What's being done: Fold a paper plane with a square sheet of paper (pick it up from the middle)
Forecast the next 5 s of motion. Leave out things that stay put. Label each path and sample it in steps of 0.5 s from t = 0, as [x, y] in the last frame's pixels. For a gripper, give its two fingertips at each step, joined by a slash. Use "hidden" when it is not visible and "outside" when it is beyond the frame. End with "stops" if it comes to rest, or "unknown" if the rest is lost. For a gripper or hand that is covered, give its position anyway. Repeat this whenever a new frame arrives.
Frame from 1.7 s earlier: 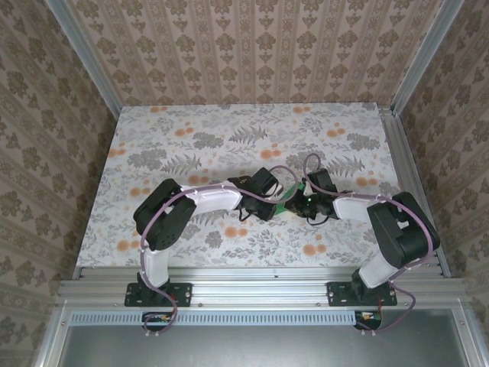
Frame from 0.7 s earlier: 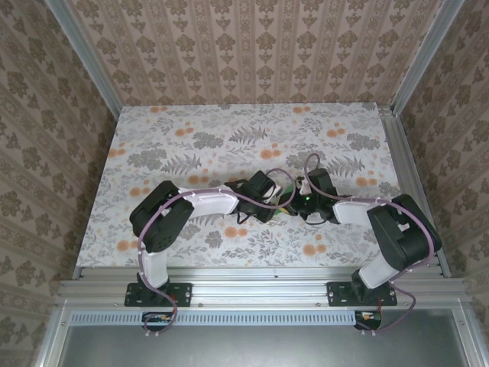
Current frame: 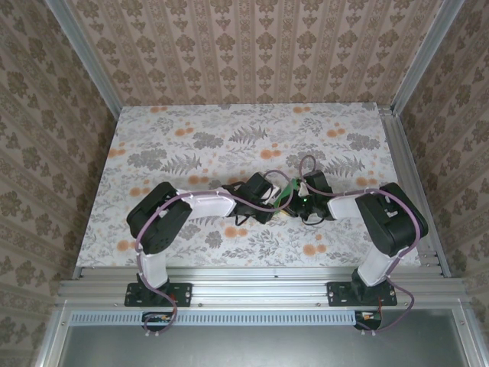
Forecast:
robot's left gripper: [266, 212]/[269, 214] [263, 215]/[266, 217] [261, 218]/[264, 220] [247, 228]/[250, 230] [267, 204]/[270, 206] [268, 214]/[271, 215] [269, 215]/[271, 216] [269, 215]/[271, 215] [269, 214]/[270, 215] [268, 213]/[269, 213] [266, 212]/[267, 213]
robot's right gripper: [279, 207]/[279, 208] [279, 207]/[279, 207] [279, 207]/[279, 207] [279, 207]/[279, 208] [278, 207]/[279, 207] [279, 207]/[280, 207] [281, 206]/[281, 206] [272, 203]/[273, 204] [275, 202]/[276, 202] [281, 196]/[281, 197] [288, 188]/[289, 188]

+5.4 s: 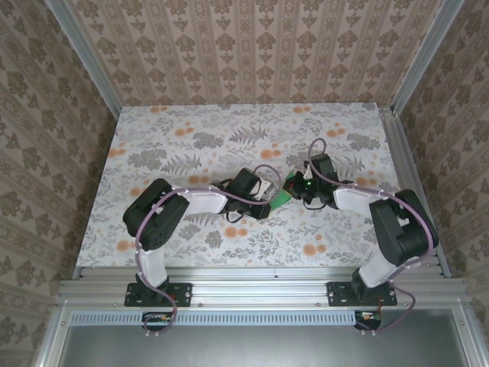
green paper plane: [284, 191] [283, 192] [282, 192] [282, 192] [282, 192] [281, 193] [281, 193] [281, 195] [281, 195] [280, 197] [277, 201]
robot's right gripper: [282, 188]/[283, 189] [271, 199]/[271, 199] [272, 194]/[273, 194] [275, 190]/[276, 190] [280, 185]/[280, 185] [295, 169]/[295, 169] [290, 177]/[290, 177] [275, 189]/[275, 189] [279, 182]/[280, 182] [294, 173]/[294, 174] [297, 188]/[302, 193]

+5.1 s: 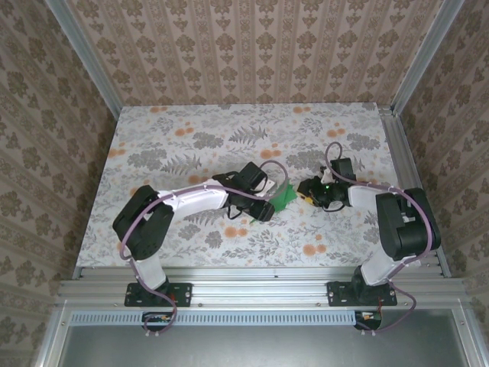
robot's left gripper: [259, 209]/[269, 215] [261, 206]/[271, 213] [262, 208]/[265, 210] [261, 206]/[261, 206] stops
robot's right gripper: [297, 191]/[302, 196] [297, 193]/[303, 199] [296, 195]/[302, 201] [281, 197]/[287, 204] [268, 203]/[275, 212] [266, 201]/[272, 210] [268, 203]/[276, 212] [264, 202]/[270, 210] [264, 203]/[267, 207] [266, 208]/[269, 212] [268, 208]/[268, 208]

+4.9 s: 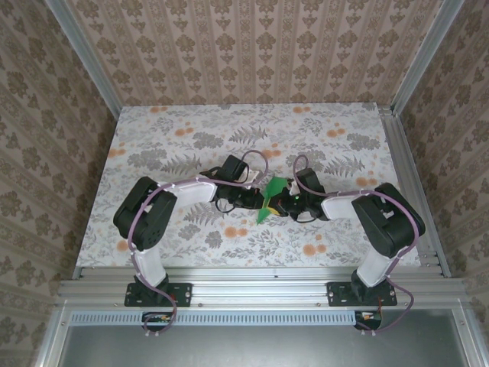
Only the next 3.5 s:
green paper plane: [272, 198] [277, 188] [274, 193] stops
robot's left gripper: [261, 205]/[262, 206] [255, 205]/[261, 205] [240, 203]/[249, 203] [239, 207]/[247, 207] [240, 203]/[250, 203] [239, 199]/[250, 199] [210, 174]/[231, 175] [155, 173]/[181, 171]
robot's right gripper: [266, 207]/[267, 208] [275, 201]/[276, 201] [277, 206]/[279, 206] [273, 208]/[277, 208] [273, 208]/[276, 208] [270, 207]/[278, 205] [290, 176]/[307, 176] [321, 177]/[348, 178]

